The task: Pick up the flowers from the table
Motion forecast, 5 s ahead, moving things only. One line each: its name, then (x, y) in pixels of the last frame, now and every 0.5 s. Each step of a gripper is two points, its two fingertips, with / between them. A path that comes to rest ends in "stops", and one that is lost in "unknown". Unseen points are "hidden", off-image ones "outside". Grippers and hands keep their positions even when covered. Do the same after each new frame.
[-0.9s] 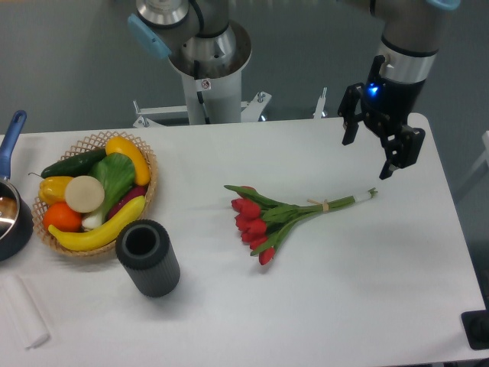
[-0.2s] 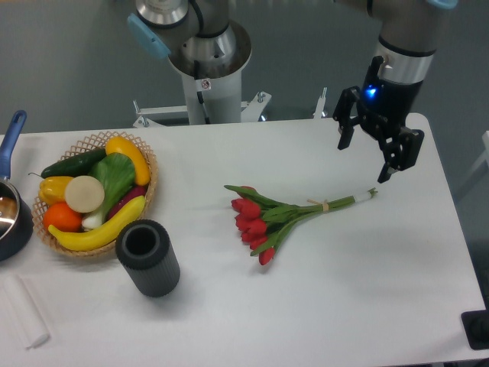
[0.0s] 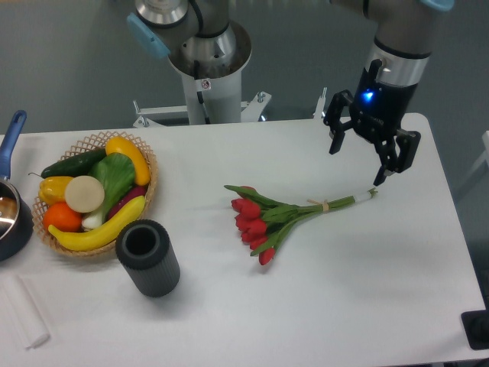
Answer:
gripper: (378, 181)/(338, 152) (369, 196)/(325, 172) (365, 201)/(317, 183) (344, 211)/(297, 192) (339, 222)/(292, 203) (317, 219)/(284, 191) (313, 217)/(288, 185) (309, 223)/(285, 191) (295, 227)/(274, 194) (291, 228)/(272, 195) (295, 224)/(276, 192)

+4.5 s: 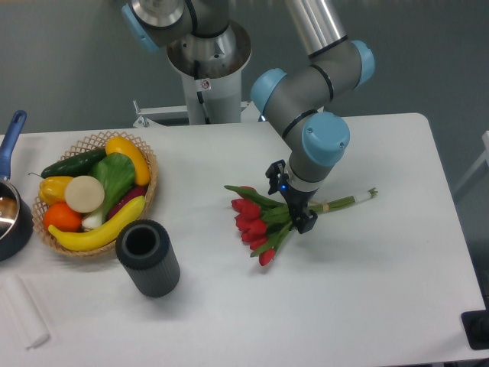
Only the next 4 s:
bunch of red tulips: (280, 216) (280, 216) (280, 216) (280, 216) (280, 216) (281, 215) (274, 215) (253, 216) (244, 206)
gripper: (291, 228)/(272, 195) (295, 224)/(276, 192) (296, 230)/(277, 198) (294, 229)/(276, 199) (290, 223)/(279, 207) (291, 221)/(283, 208) (290, 222)/(280, 210) (275, 229)/(261, 216) (267, 220)/(252, 207)

